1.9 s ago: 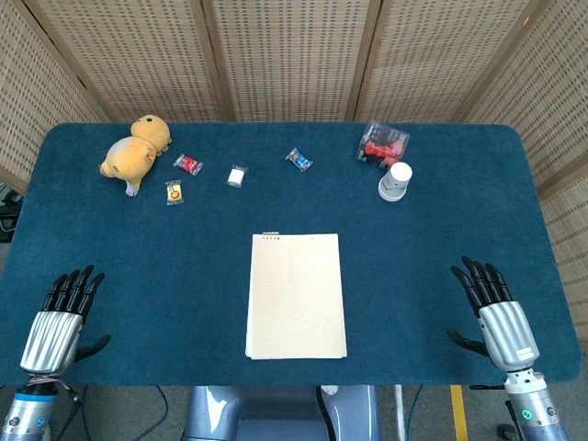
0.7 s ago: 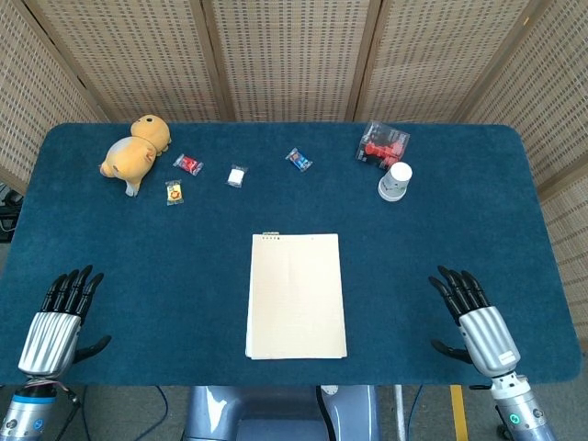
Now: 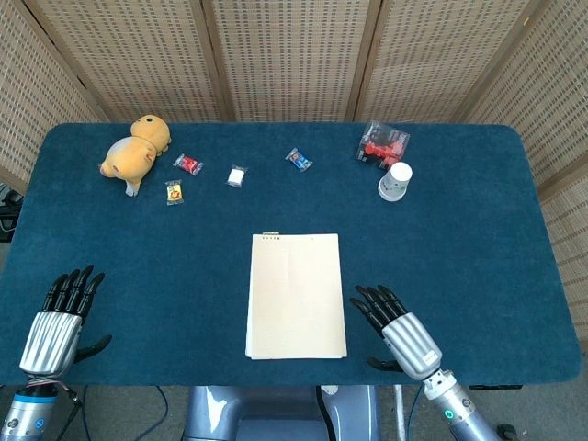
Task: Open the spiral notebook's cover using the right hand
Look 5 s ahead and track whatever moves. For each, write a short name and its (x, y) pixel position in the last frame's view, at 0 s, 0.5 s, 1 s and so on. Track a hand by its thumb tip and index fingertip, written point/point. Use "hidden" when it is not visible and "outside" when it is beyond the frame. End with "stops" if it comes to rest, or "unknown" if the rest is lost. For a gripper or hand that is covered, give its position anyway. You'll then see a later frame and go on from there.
cream spiral notebook: (296, 297) (296, 297) (296, 297) (296, 297) (296, 297) (296, 297) (296, 297) (296, 297) (295, 295) (293, 286) (292, 275)
right hand: (367, 360)/(350, 299) (349, 357)/(334, 297) (340, 361)/(324, 301) (334, 362)/(318, 301) (330, 362)/(315, 301) (325, 364)/(310, 304) (320, 364)/(307, 303) (316, 364)/(303, 302) (313, 360)/(300, 302) (310, 348)/(300, 298) (309, 332)/(302, 286)

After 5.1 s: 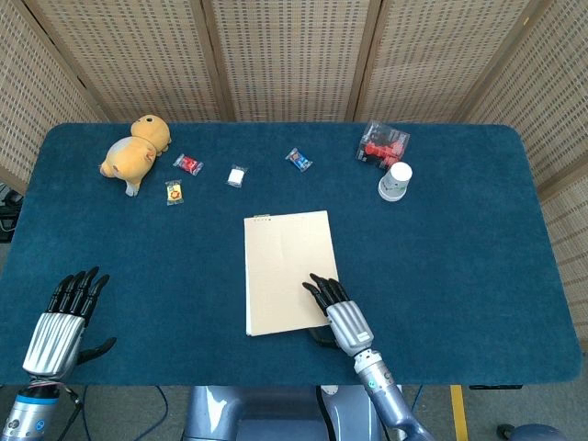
cream spiral notebook: (291, 273) (290, 269) (290, 269) (290, 269) (289, 270) (290, 270) (294, 274) (301, 288) (303, 308) (301, 326) (304, 333)
right hand: (309, 329)/(302, 283) (310, 318)/(300, 276) (309, 318)/(299, 269) (310, 313)/(296, 257) (303, 302)/(290, 263) (304, 283)/(298, 272) (318, 281)/(314, 276) (330, 303)/(326, 297) (328, 331)/(322, 325) (328, 349)/(321, 344) (337, 352)/(330, 347)

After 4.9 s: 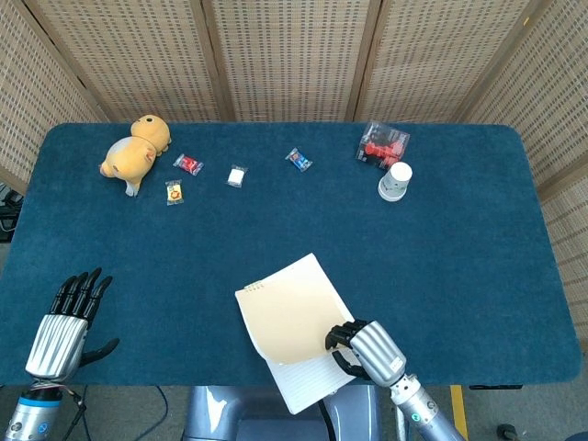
cream spiral notebook: (303, 333) (309, 336) (319, 341) (327, 346) (329, 349) (329, 349) (326, 341) (317, 327) (307, 318) (298, 311) (295, 308)
right hand: (334, 353)/(327, 347) (349, 348)/(343, 344) (361, 352)/(355, 347) (369, 363)/(362, 357) (368, 360)/(361, 354) (357, 327)/(351, 321) (342, 279)/(335, 273) (318, 239)/(310, 232) (293, 222)/(281, 210) (282, 227)/(262, 187) (286, 227)/(263, 170)

